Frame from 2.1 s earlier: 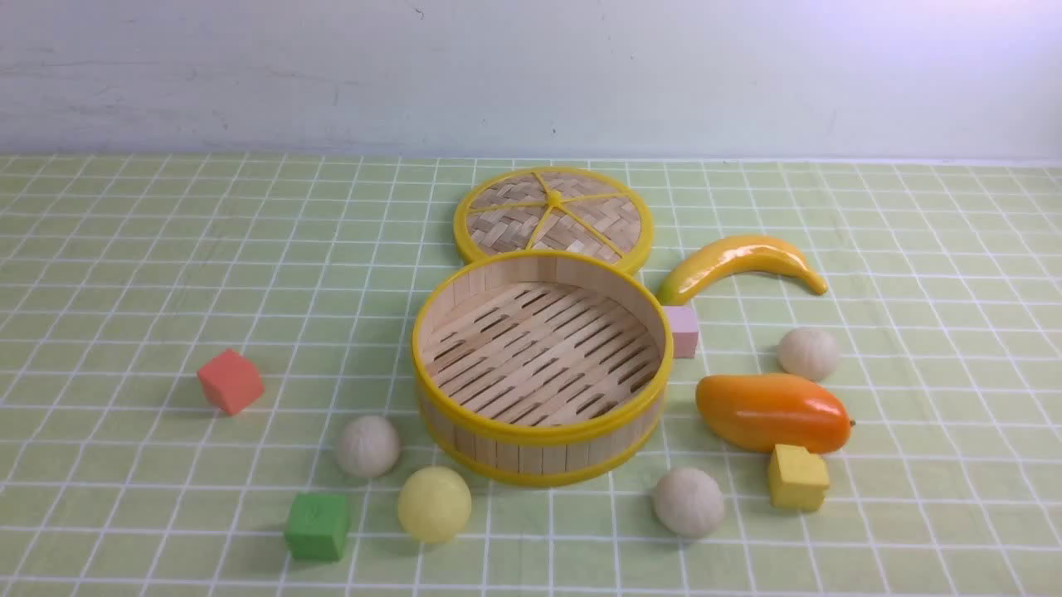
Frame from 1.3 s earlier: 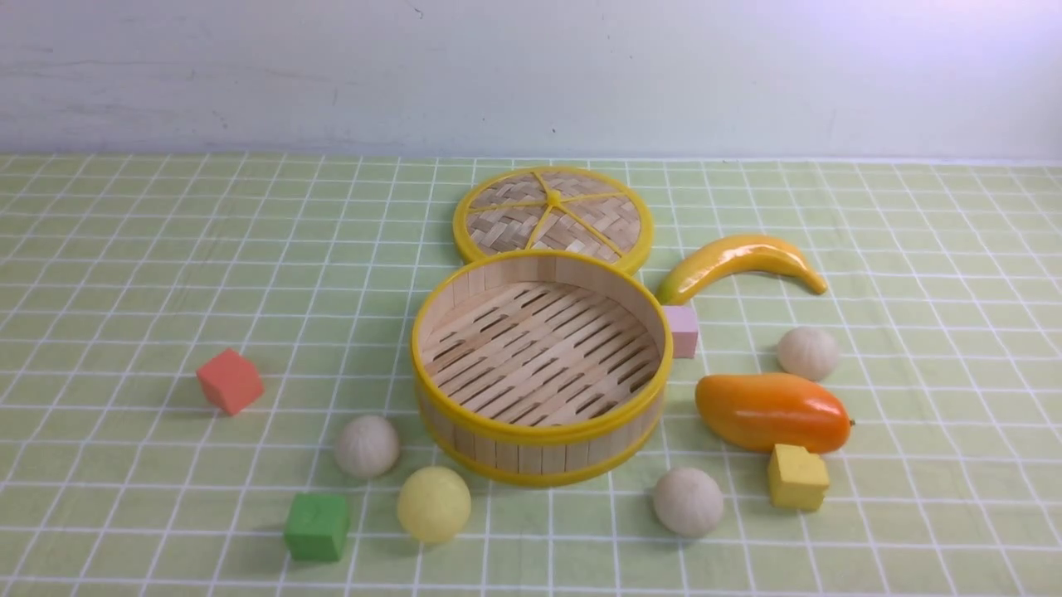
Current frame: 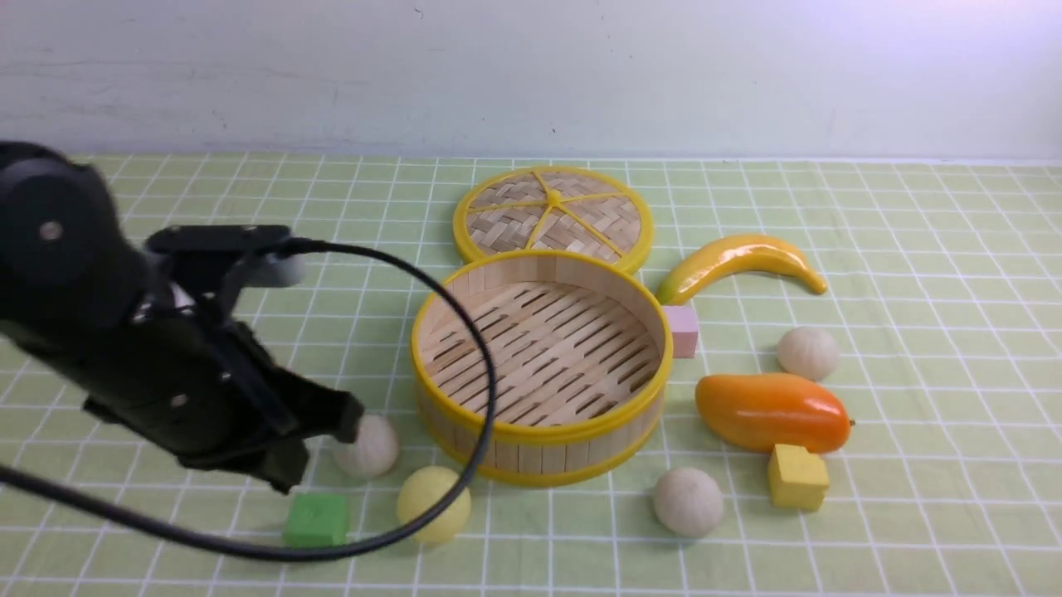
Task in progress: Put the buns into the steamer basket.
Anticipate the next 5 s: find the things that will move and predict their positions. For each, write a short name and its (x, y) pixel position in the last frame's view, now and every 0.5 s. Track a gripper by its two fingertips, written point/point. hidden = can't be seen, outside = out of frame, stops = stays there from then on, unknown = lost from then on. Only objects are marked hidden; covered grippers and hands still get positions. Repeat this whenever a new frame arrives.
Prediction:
white bun: (367, 446) (367, 446) (370, 448) (390, 425) (481, 345) (480, 370) stops
yellow bun: (433, 504) (433, 504) (433, 504) (433, 504) (433, 504) (433, 504) (433, 504) (433, 505) (432, 505) (426, 502) (551, 365)
robot's left gripper: (282, 469)/(282, 469) (352, 430)/(373, 434) (362, 428)/(390, 435) (367, 421)/(367, 421) (485, 341)/(487, 342) (452, 301)/(498, 312) (412, 503)/(413, 503) (428, 474)/(465, 486) (425, 492)/(455, 504) (431, 486)/(431, 486) (554, 355)/(554, 355)

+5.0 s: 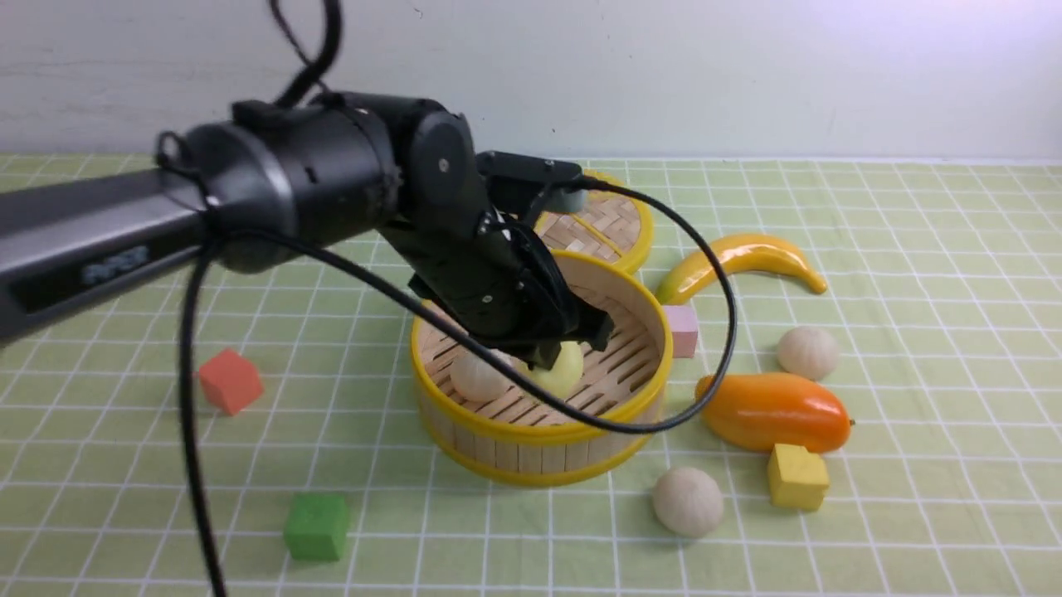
yellow bun: (551, 365) (568, 396) stops
white bun: (687, 501) (687, 501) (687, 501) (687, 501) (687, 501) (687, 501) (687, 501) (687, 502) (642, 339) (625, 328) (618, 348)
robot's left gripper: (554, 355)/(554, 355) (541, 369)/(577, 382) (457, 251)/(457, 251) (143, 511)/(143, 511) (145, 594)/(145, 594) (152, 591)/(152, 591) stops
robot's right gripper: outside outside outside outside (1049, 514)/outside (763, 498)/(782, 492) (663, 484)/(702, 471) (670, 484)/(691, 478) (656, 322)/(659, 321) (614, 328)/(622, 328) (615, 267)/(674, 259)

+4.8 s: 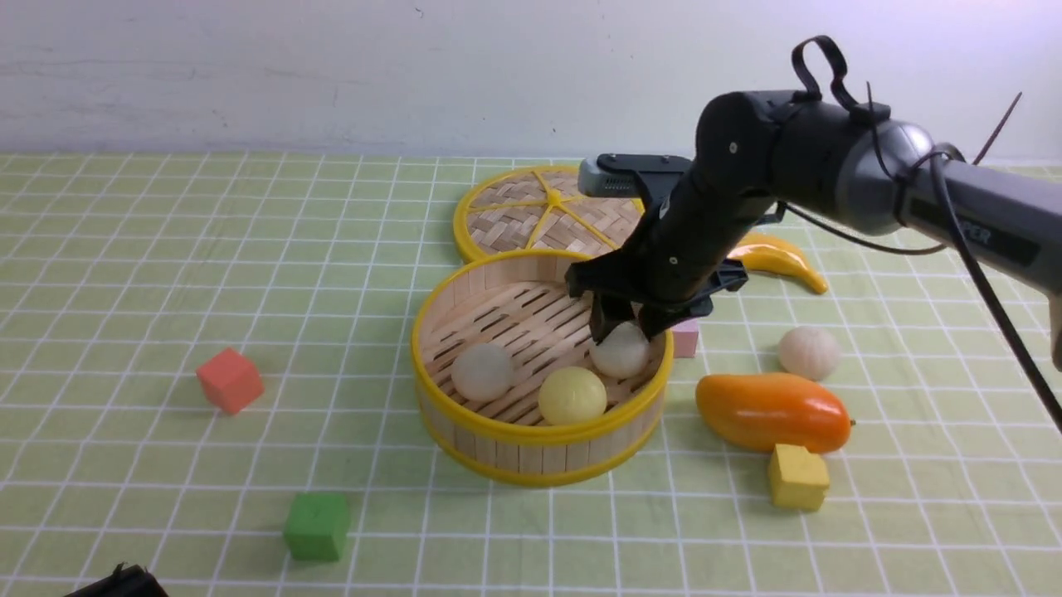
white bun: (806, 353) (806, 353) (806, 353) (806, 353) (805, 348) (750, 322) (555, 313) (549, 320) stops
robot's left gripper: (151, 590)/(154, 593) (150, 589)/(155, 594) (149, 589)/(155, 594) (153, 595)/outside (153, 595)/outside (153, 595)/outside outside outside outside outside outside
robot's right gripper: (593, 329)/(640, 326) (796, 267)/(836, 259) (798, 319)/(832, 322) (794, 323)/(827, 324) (796, 339)/(818, 340) (748, 273)/(752, 273) (552, 316)/(565, 314) (596, 263)/(641, 252) (861, 406)/(861, 406) (1046, 508)/(1047, 508) outside

